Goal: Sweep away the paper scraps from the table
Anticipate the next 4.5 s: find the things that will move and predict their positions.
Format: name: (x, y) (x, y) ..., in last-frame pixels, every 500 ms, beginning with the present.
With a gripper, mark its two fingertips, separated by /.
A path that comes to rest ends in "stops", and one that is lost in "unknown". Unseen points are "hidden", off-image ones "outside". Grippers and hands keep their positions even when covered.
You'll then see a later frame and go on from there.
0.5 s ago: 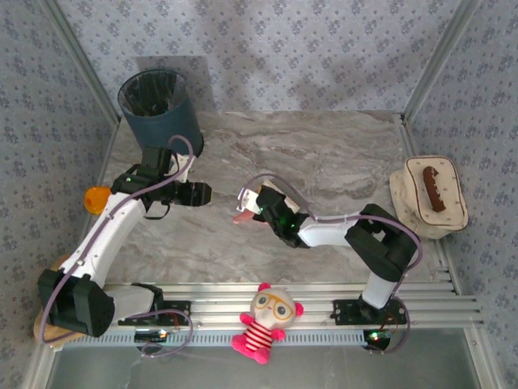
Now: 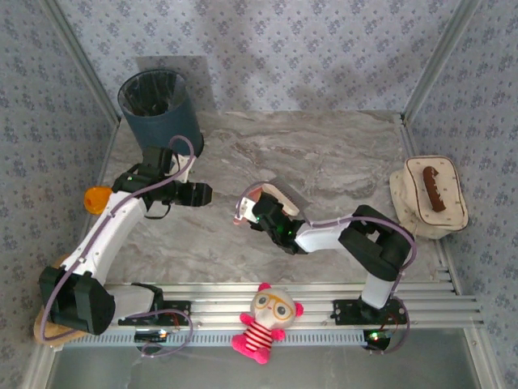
wooden hand brush: (278, 199) (282, 197) (287, 196) stops
robot's left gripper: (192, 194)/(210, 196) (192, 194)/(210, 196) (192, 194)/(209, 196) (174, 187)/(195, 185) (161, 177)/(184, 177) (154, 179)/(176, 179) (150, 184)/(173, 183) (151, 187)/(173, 185) (156, 189)/(178, 189) (150, 186)/(177, 185)
robot's right gripper: (254, 208)/(260, 196) (250, 215)/(258, 200) (246, 215)/(256, 199) (256, 194)/(273, 182) (284, 173)/(304, 167) (318, 172)/(338, 168) (337, 178)/(360, 176) (356, 185)/(379, 187) (356, 189)/(379, 192) (348, 181)/(376, 183)

